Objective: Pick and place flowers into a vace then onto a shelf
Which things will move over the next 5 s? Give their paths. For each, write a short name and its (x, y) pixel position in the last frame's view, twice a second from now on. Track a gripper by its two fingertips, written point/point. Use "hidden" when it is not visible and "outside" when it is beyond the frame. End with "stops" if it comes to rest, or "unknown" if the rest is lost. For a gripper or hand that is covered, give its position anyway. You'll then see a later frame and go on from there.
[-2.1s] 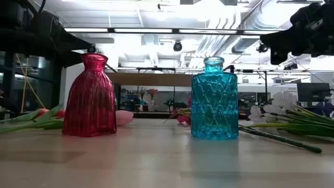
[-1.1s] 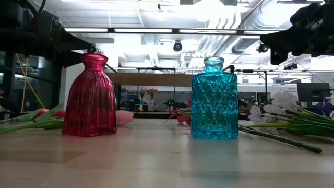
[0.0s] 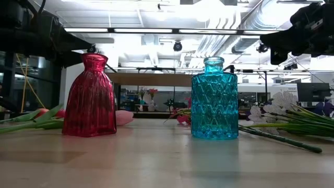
robot's left gripper: (95, 61)/(95, 49) (88, 14)/outside outside (101, 1)/outside (37, 36)/(57, 23) (32, 57)/(59, 54) (26, 83)/(55, 83) (41, 95)/(68, 95) (41, 109)/(67, 115) (35, 124)/(62, 132) (47, 129)/(61, 132)
robot's right gripper: (261, 38)/(261, 38) (261, 38)/(261, 38) outside outside outside outside outside outside outside outside outside

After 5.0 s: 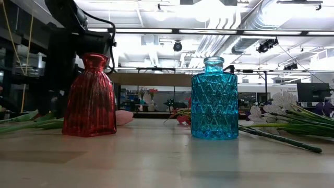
red tulip: (38, 118) (39, 118) (42, 77) (96, 3) hidden hidden hidden (223, 20) (211, 30) (215, 34) (219, 41)
robot's left gripper: (47, 129)/(61, 132) (50, 128)/(51, 128) (42, 85)/(43, 85) outside outside outside outside outside outside outside outside

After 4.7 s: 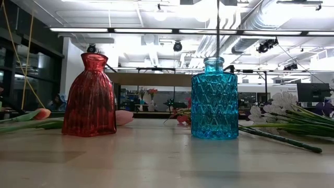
red tulip: (218, 36) (219, 44) (221, 48) (221, 50) (220, 52) (220, 55) stops
robot's left gripper: outside outside outside outside outside outside (227, 4)/outside (205, 1)/outside (108, 31)/(128, 13) (37, 68)/(66, 71) outside/(24, 107)

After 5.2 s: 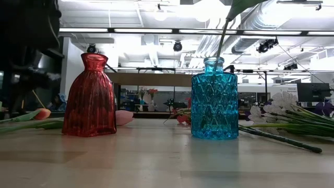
orange-pink tulip: (25, 117) (25, 117) (25, 117) (25, 117) (25, 117) (25, 117) (25, 117) (28, 117) (33, 118) (39, 119) (41, 119)
robot's left gripper: outside/(17, 119) outside/(17, 133) outside/(25, 131) outside/(25, 131) outside/(25, 131) outside/(23, 131) outside/(22, 131) outside/(20, 133) (5, 134)/(15, 134) (24, 117)/(31, 117) (10, 110)/(31, 113)

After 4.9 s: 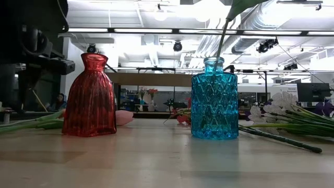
orange-pink tulip: (41, 119) (41, 119) (44, 120) (53, 86) (62, 52) hidden hidden hidden hidden hidden hidden
robot's left gripper: (14, 106)/(32, 108) (2, 137)/(28, 137) (20, 137)/(22, 137) (35, 120)/(35, 120) (37, 52)/(37, 52) (86, 12)/(86, 12) outside outside outside outside outside

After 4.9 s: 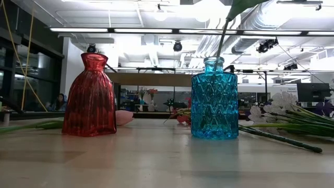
orange-pink tulip: hidden hidden hidden hidden hidden hidden hidden hidden hidden (219, 23) (217, 34)
robot's left gripper: outside outside outside outside outside outside (176, 7)/outside (145, 30)/(154, 22) (144, 30)/(153, 23) (137, 34)/(146, 27) (131, 36)/(140, 30)

